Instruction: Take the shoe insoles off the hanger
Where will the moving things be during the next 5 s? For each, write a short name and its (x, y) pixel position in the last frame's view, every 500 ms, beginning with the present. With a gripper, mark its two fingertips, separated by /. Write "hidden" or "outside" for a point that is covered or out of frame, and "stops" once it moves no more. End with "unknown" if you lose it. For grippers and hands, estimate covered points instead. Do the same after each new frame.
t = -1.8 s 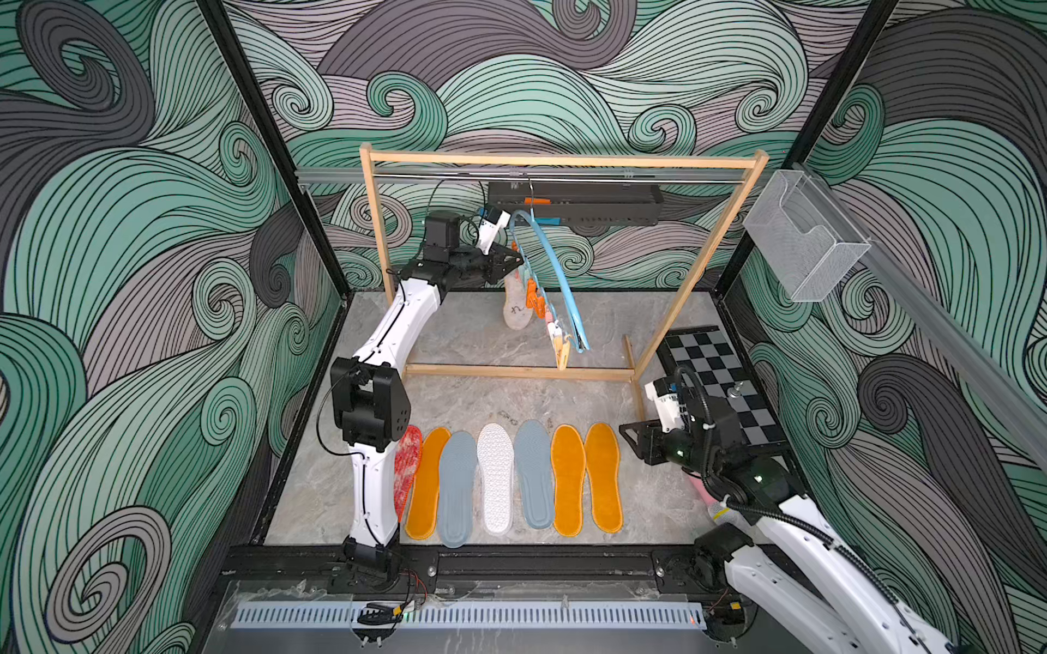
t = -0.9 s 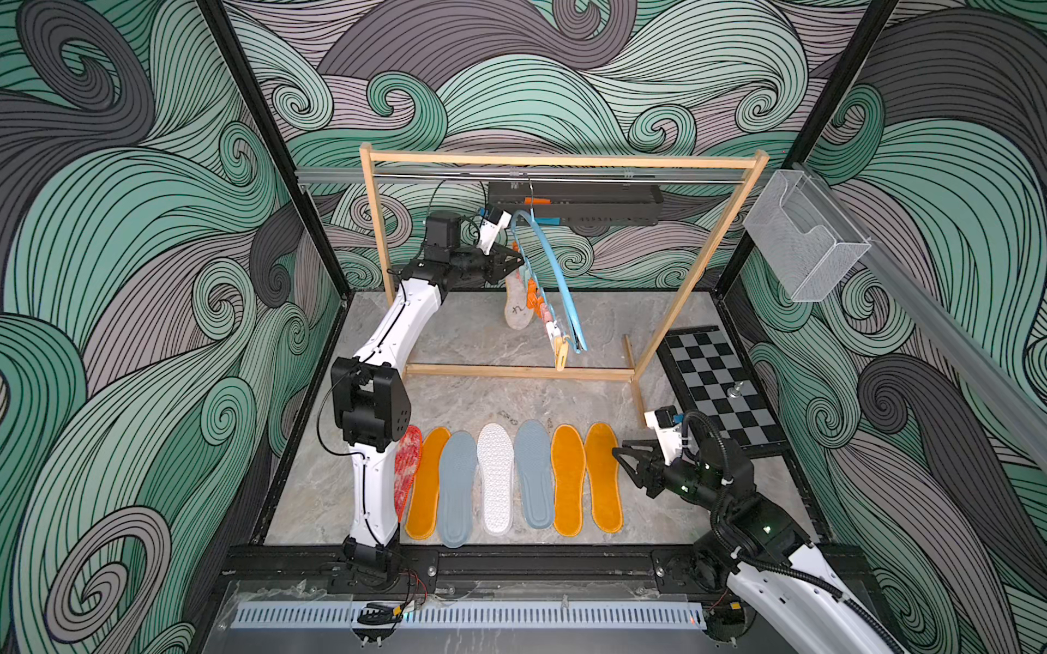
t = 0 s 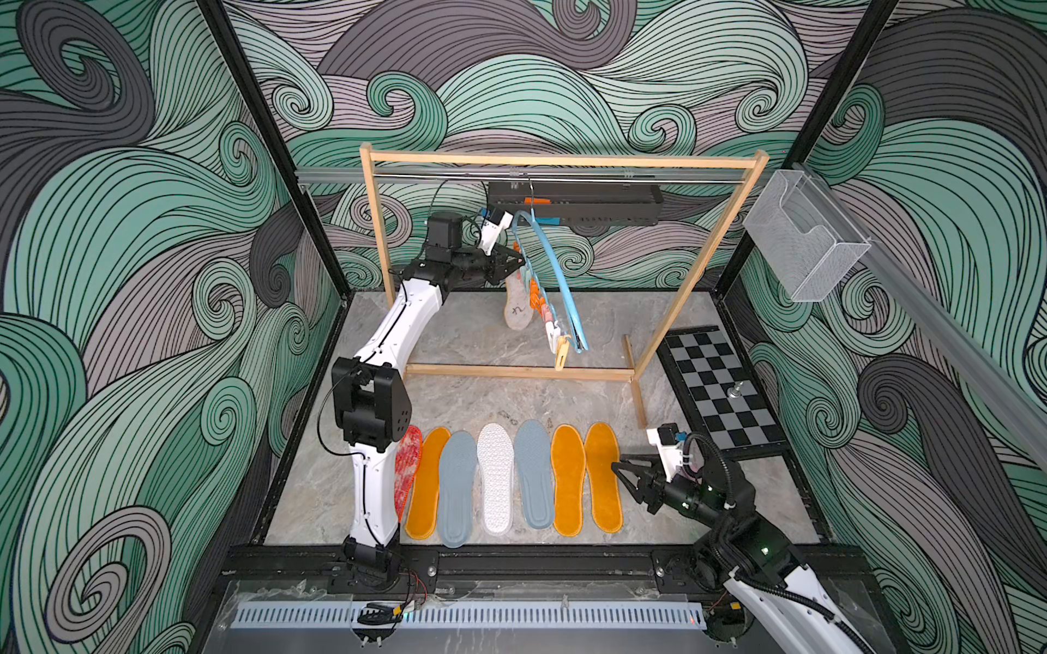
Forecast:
beige shoe insole: (517, 294) (498, 308) (480, 321) (465, 330) (469, 315) (476, 292) (478, 289) (476, 293) (473, 290) (467, 304) (469, 312)
robot's left gripper: (524, 258)/(526, 259) (517, 272)/(532, 279) (490, 308)/(510, 317) (490, 298)/(508, 307) (487, 287)/(506, 293) (477, 281)/(497, 284) (482, 262)/(501, 264) (489, 258)/(500, 259) (478, 287)/(490, 290) (478, 295)/(485, 297) (445, 381)/(453, 385)

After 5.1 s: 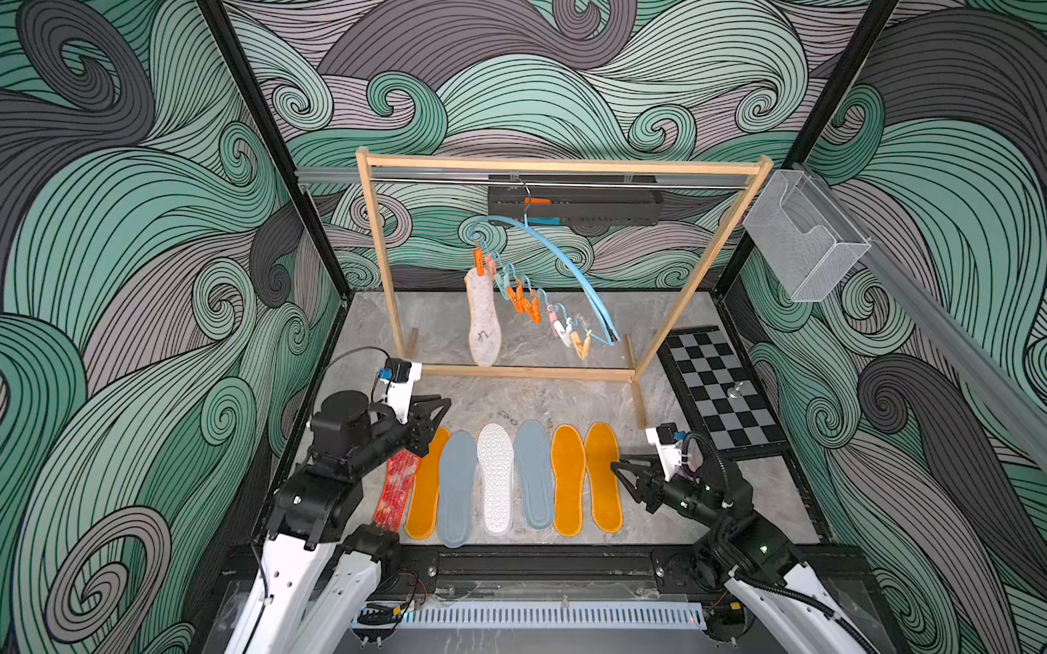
beige shoe insole: (483, 316) (476, 268) (501, 293) (515, 289) (530, 284) (535, 278) (542, 278) (535, 278) (527, 290) stops
blue clip hanger: (542, 280) (535, 275) (532, 284) (525, 284) (519, 284) stops
robot's left gripper: (441, 397)/(449, 401) (433, 412)/(442, 415) (433, 413)/(442, 416) (434, 414)/(442, 417) (437, 416)/(445, 419) (439, 417)/(447, 421) (441, 419)/(449, 422) (443, 420)/(451, 423) (449, 416)/(460, 420) (472, 384)/(483, 385) (488, 329)/(500, 329)
robot's right gripper: (611, 466)/(620, 459) (609, 467)/(619, 460) (597, 463)/(608, 455) (548, 391)/(562, 383) (523, 330)/(539, 319) (534, 311)/(552, 299) (532, 303)/(549, 291) (533, 290)/(533, 289) (528, 301)/(528, 301) stops

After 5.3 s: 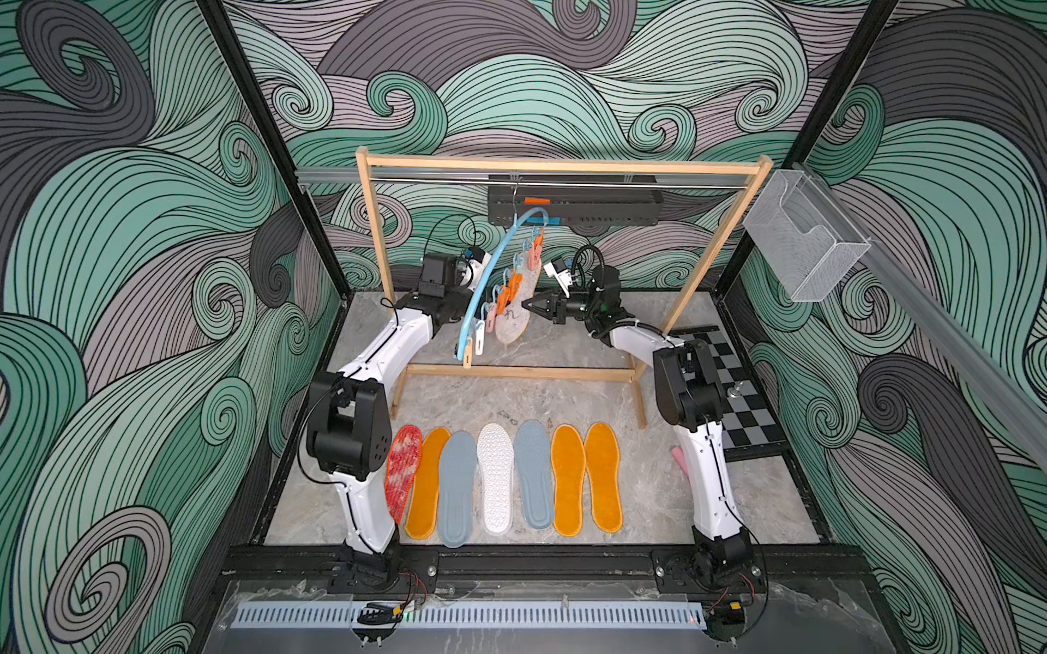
beige shoe insole: (519, 298) (520, 301) (522, 301) (513, 306) (511, 313) (512, 316) (513, 318) (513, 321) (514, 327) (527, 352) (560, 378)
robot's left gripper: (497, 299)/(508, 300) (507, 278)/(515, 281) (516, 264)/(522, 268) (525, 266)/(529, 270) (529, 256)/(532, 260) (535, 252)/(538, 256) (536, 258)/(539, 263) (537, 260)/(539, 263) (535, 258)/(538, 260) (529, 253)/(533, 255) (521, 259)/(525, 260)
robot's right gripper: (524, 303)/(524, 302) (524, 308)/(524, 307) (523, 309)/(523, 309) (517, 312)/(517, 311) (516, 317)/(516, 316) (517, 319)/(516, 319) (517, 321)/(517, 320) (517, 321)/(517, 321) (518, 328)/(518, 328) (530, 350)/(530, 349) (561, 380)/(562, 380)

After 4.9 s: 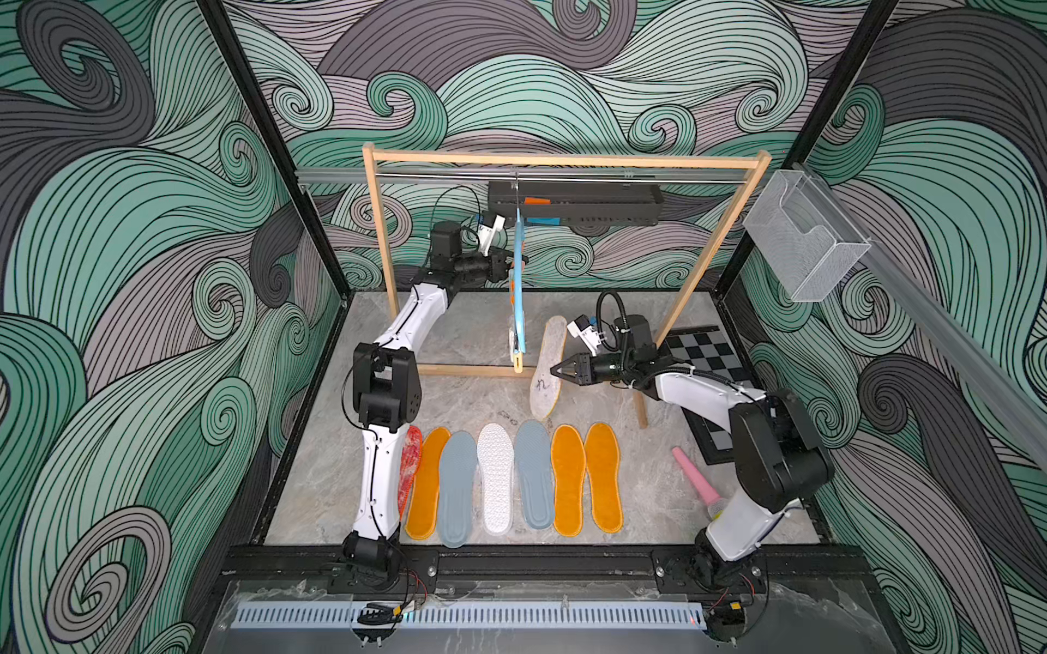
beige shoe insole: (548, 366) (607, 424) (639, 461) (638, 471) (634, 474) (635, 475) (646, 477) stops
robot's left gripper: (523, 257)/(526, 259) (517, 260)/(521, 262) (515, 261)/(519, 263) (515, 260)/(519, 262) (511, 258)/(515, 260) (509, 257)/(513, 259) (509, 257)/(513, 258) (509, 256)/(513, 257) (504, 268)/(514, 271) (494, 289)/(507, 289) (473, 320)/(489, 322)
robot's right gripper: (552, 371)/(552, 371) (617, 425)/(618, 425) (637, 461)/(638, 461) (632, 466)/(634, 466) (625, 466)/(633, 466) (629, 464)/(644, 465) (642, 459)/(661, 460) (641, 449)/(660, 450) (638, 445)/(656, 445) stops

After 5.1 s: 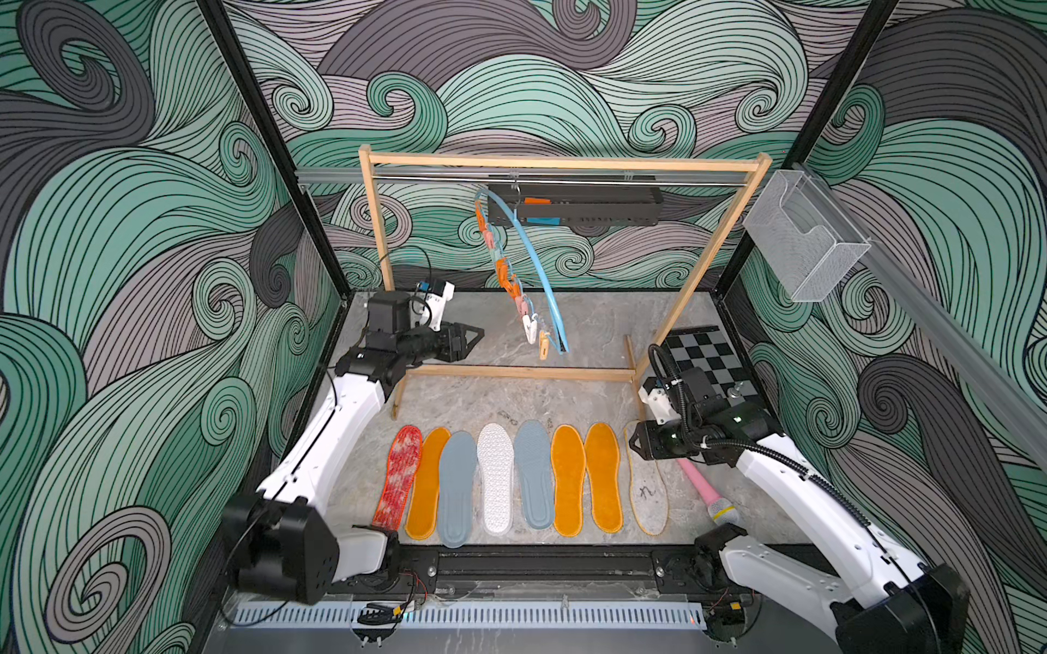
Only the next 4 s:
robot's left gripper: (463, 330)/(481, 333) (415, 381)/(441, 382) (374, 400)/(417, 390) (371, 410)/(414, 398) (373, 404)/(416, 394) (372, 390)/(414, 382) (378, 387)/(417, 382) (376, 377)/(415, 370) (376, 377)/(415, 371)
robot's right gripper: (631, 445)/(649, 443) (634, 442)/(655, 440) (637, 434)/(678, 429) (633, 418)/(674, 408) (658, 407)/(701, 408) (650, 389)/(689, 390) (647, 371)/(686, 371) stops

